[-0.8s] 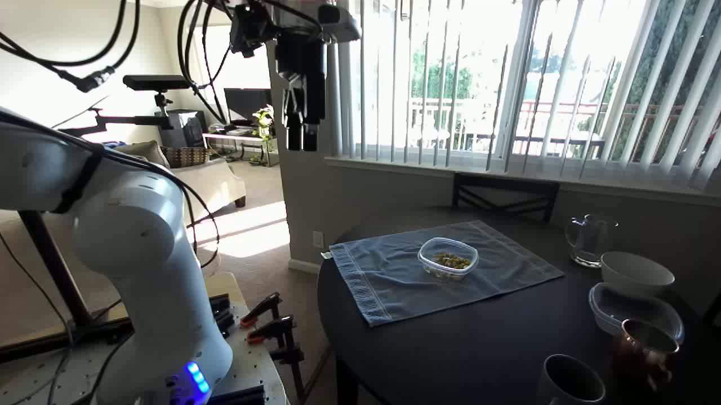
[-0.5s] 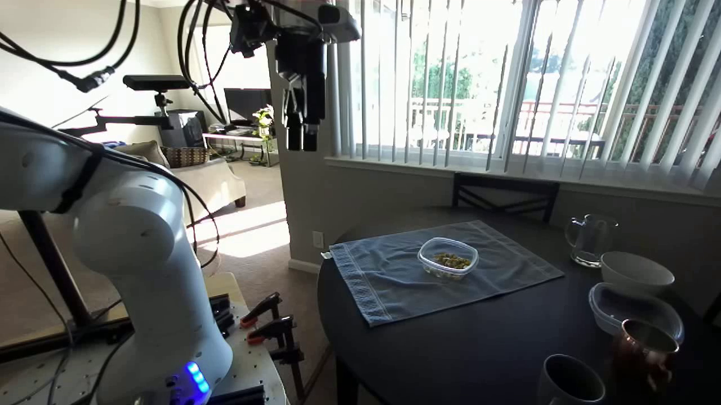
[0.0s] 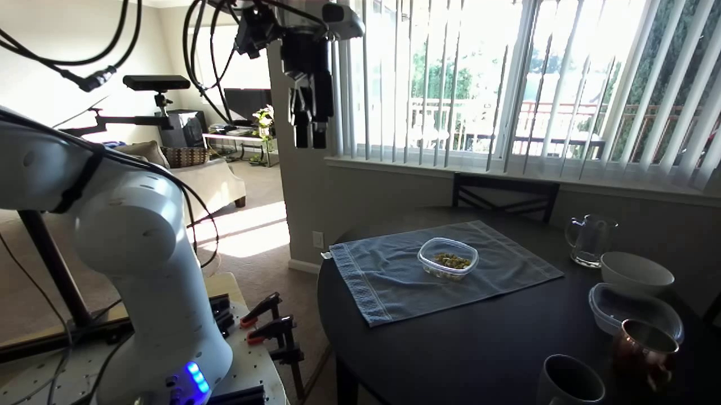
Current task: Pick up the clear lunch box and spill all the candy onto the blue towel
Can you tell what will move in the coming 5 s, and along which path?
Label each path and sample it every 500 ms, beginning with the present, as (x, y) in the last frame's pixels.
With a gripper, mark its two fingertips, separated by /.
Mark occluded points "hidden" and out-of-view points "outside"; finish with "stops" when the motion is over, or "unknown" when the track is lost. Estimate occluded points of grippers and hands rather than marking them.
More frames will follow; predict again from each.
gripper: (320, 148)/(304, 148) (370, 130)/(355, 129) (365, 155)/(352, 153) (387, 151)/(375, 152) (384, 150)/(372, 150) (394, 166)/(381, 166) (420, 205)/(402, 204) (432, 237)/(411, 236) (433, 240)/(410, 239) (429, 248)/(408, 246) (426, 247)/(415, 246)

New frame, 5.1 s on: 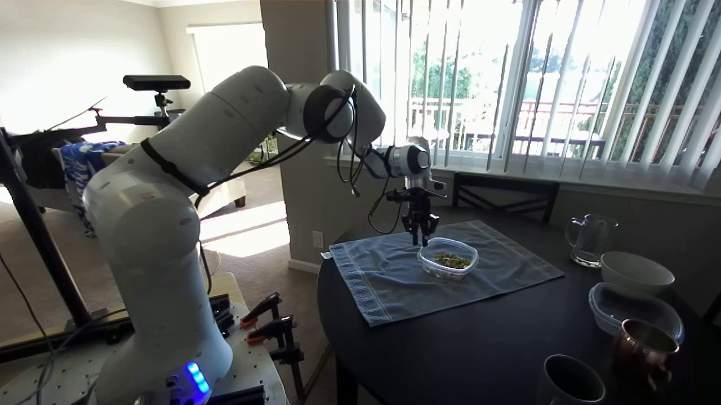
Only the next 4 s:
clear plastic lunch box: (447, 259) (446, 259) (446, 260) (446, 259) (454, 244) (451, 223) (427, 212) (421, 220) (422, 207)
pile of gold-wrapped candy: (451, 262) (450, 262) (450, 264) (450, 264) (456, 251) (451, 232) (426, 220) (420, 238) (428, 258)
gripper: (425, 247)/(416, 246) (425, 250)/(420, 249) (428, 253)/(418, 252) (426, 253)/(424, 252) (436, 232)/(435, 232) (444, 199)/(443, 198) (415, 183)/(414, 181) (422, 203)/(422, 201) (429, 189)/(430, 187)

